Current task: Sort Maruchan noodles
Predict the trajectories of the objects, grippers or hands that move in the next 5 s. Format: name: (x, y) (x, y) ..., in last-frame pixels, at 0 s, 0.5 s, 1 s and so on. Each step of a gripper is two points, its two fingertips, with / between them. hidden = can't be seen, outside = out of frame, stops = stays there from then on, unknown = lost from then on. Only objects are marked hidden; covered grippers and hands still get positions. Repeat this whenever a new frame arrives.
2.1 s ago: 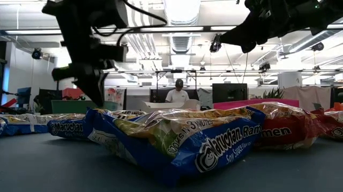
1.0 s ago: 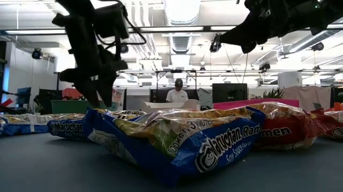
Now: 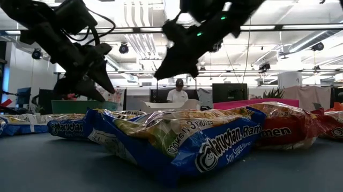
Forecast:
robot's left gripper: (104, 100)/(112, 93) (107, 94)/(113, 84) (104, 94)/(111, 83) (97, 103)/(106, 93) (96, 107)/(104, 98) (99, 109)/(108, 100) (109, 109)/(119, 99) (112, 113)/(121, 105) (114, 110)/(118, 107) (115, 98)/(118, 94) (107, 105)/(114, 97)
robot's right gripper: (153, 79)/(153, 80) (144, 91)/(145, 92) (146, 93)/(147, 94) (143, 90)/(143, 90) (138, 111)/(139, 111) (143, 120)/(143, 120) (144, 121)/(145, 121) (144, 121)/(144, 121) (142, 116)/(143, 116) (141, 89)/(146, 91) (149, 104)/(151, 105)

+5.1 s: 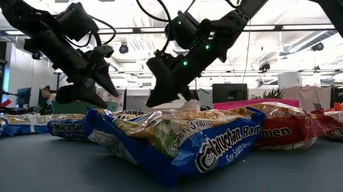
orange ramen packet: (125, 117) (126, 115) (133, 113) (137, 111) (135, 99) (122, 83) (99, 81) (89, 84) (98, 93) (103, 99) (106, 100)
robot's left gripper: (108, 106)/(117, 96) (116, 110)/(128, 97) (120, 121)/(132, 109) (128, 118)/(135, 109) (127, 102)/(132, 96) (106, 70)/(110, 67) (78, 74)/(83, 73) (84, 78)/(89, 78) (93, 91)/(98, 91) (98, 97)/(103, 97) (101, 98)/(108, 97)
robot's right gripper: (147, 107)/(147, 107) (156, 127)/(156, 127) (160, 134)/(160, 134) (157, 130)/(157, 130) (154, 100)/(155, 100) (157, 71)/(157, 71) (159, 73)/(159, 73) stops

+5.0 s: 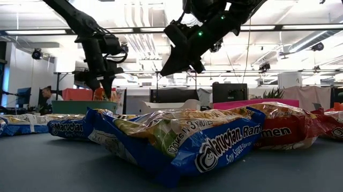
blue ramen packet: (92, 127) (92, 127) (92, 127) (92, 127) (92, 128) (93, 128) (93, 128) (93, 128) (93, 126) (98, 118) (97, 114)
robot's left gripper: (101, 98)/(108, 97) (103, 97)/(111, 96) (101, 82)/(108, 80) (113, 52)/(116, 47) (101, 32)/(91, 21) (82, 49)/(67, 37) (88, 91)/(81, 90) (90, 116)/(85, 116) (77, 113)/(72, 114) (73, 124)/(69, 124) (71, 125)/(67, 126)
robot's right gripper: (160, 75)/(160, 75) (160, 75)/(160, 75) (161, 76)/(161, 76) (158, 74)/(158, 74) (153, 50)/(153, 50) (159, 30)/(159, 30) (153, 63)/(153, 63) (160, 100)/(164, 104) (145, 89)/(165, 109) (124, 101)/(148, 123) (106, 99)/(124, 119)

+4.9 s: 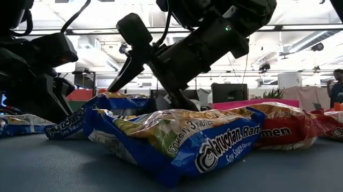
blue ramen packet: (98, 116) (97, 109) (114, 89) (149, 67) (167, 72) (180, 78) (187, 90) (189, 95) (190, 97) (189, 98) (188, 101)
robot's left gripper: (71, 126)/(67, 126) (72, 122)/(68, 122) (76, 88)/(72, 87) (97, 42)/(95, 41) (115, 31)/(114, 31) (116, 40)/(116, 41) stops
robot's right gripper: (104, 98)/(124, 121) (109, 101)/(119, 113) (123, 75)/(130, 83) (160, 52)/(165, 56) (166, 63)/(170, 66) (180, 70)/(184, 73) (186, 83)/(191, 85) (187, 88)/(192, 89) stops

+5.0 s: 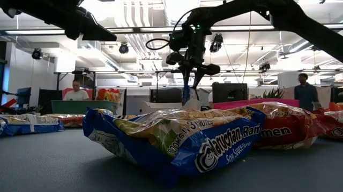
orange ramen packet: (69, 121) (69, 121) (69, 121) (69, 121) (69, 121) (69, 121) (65, 119) (81, 109) (111, 96) (124, 122) (124, 122)
robot's left gripper: (116, 38)/(116, 39) (116, 38)/(116, 39) (112, 48)/(112, 49) (101, 66)/(100, 64) (90, 79)/(90, 79) (85, 104)/(82, 109) (84, 116)/(83, 123) (88, 118)/(88, 119) (119, 72)/(119, 72) (113, 50)/(113, 50) (124, 78)/(123, 78)
robot's right gripper: (186, 88)/(192, 90) (192, 84)/(199, 85) (181, 58)/(185, 60) (161, 44)/(163, 47) (166, 44)/(166, 47) (183, 39)/(183, 42) (191, 31)/(191, 34) (191, 31)/(191, 34) (192, 34)/(192, 36) stops

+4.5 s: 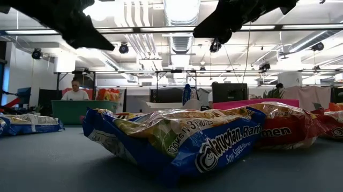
orange ramen packet: (124, 122) (124, 122) (124, 122) (124, 122) (124, 122) (124, 123) (122, 111) (119, 91) (116, 71) (105, 54) (99, 57)
robot's left gripper: (113, 50)/(113, 50) (124, 78)/(123, 78) (132, 100)/(128, 106) (128, 110)/(120, 123) (136, 113)/(131, 127) (143, 107)/(141, 121) (147, 118)/(146, 129) (148, 120)/(148, 121) (147, 68)/(147, 68) (116, 33)/(116, 33) (109, 42)/(109, 42)

